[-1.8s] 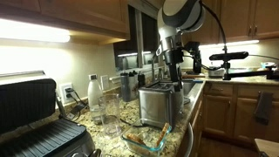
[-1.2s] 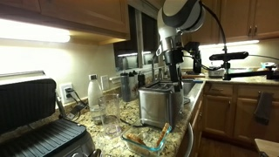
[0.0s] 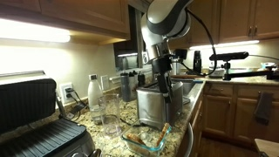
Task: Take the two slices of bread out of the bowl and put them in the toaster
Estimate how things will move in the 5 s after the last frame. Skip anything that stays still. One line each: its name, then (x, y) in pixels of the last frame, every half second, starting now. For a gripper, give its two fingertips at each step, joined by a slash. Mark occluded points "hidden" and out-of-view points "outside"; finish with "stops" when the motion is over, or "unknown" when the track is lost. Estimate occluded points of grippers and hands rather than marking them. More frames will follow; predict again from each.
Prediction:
gripper: (171, 98)/(169, 103) (161, 104)/(156, 111) (157, 109)/(150, 117) (152, 114)/(143, 124) (150, 119)/(139, 129) (148, 122)/(136, 132) (146, 127)/(133, 138) (146, 130)/(133, 142) (144, 130)/(131, 142) (142, 133)/(131, 142) (139, 136)/(134, 141)

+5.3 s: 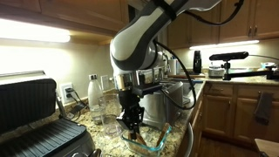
slice of toasted bread: (138, 140) (137, 136) (137, 125) (138, 113) (140, 100) (143, 92) (145, 81) (151, 77) (155, 78) stops
gripper: (137, 137)/(135, 139) (135, 132)/(133, 134) (134, 119)/(131, 121) (135, 108)/(132, 109) (139, 92)/(136, 92) (143, 84)/(140, 85) (145, 74)/(143, 74) (151, 69)/(148, 69) (157, 74)/(155, 74) stops

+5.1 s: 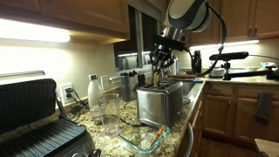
gripper: (158, 74)/(156, 73) (157, 76)/(155, 75) (157, 80)/(155, 79) (161, 81)/(152, 77) (164, 82)/(148, 78) (167, 81)/(150, 80) (168, 83)/(149, 83) (169, 87)/(149, 88) (164, 101)/(140, 101) (163, 111)/(139, 109) (168, 123)/(145, 119)

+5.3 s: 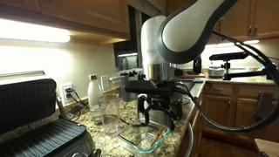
slice of toasted bread: (159, 136) (159, 136) (159, 136) (157, 137) (153, 138) (149, 138) (148, 136) (147, 130) (148, 118) (149, 104) (152, 86)
gripper: (172, 129)/(148, 124) (175, 136)/(151, 130) (171, 138)/(153, 133) (163, 136)/(157, 134) (156, 130)/(152, 129) (152, 129)/(149, 128) (151, 127)/(148, 127) (149, 120)/(146, 119) (151, 108)/(148, 107) (152, 94)/(149, 93) (155, 76)/(152, 75)

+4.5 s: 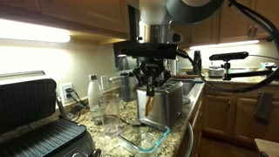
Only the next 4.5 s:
slice of toasted bread: (149, 105) (152, 87) (160, 80) (165, 78) (165, 79) (163, 80) hidden hidden hidden hidden
gripper: (152, 95)/(148, 94) (155, 77)/(151, 76) (164, 69)/(161, 68) (168, 68)/(165, 68) (167, 69)/(165, 69) (163, 74)/(161, 74) (163, 75)/(160, 75) (165, 77)/(161, 77) (163, 79)/(150, 78) (154, 85)/(135, 82)

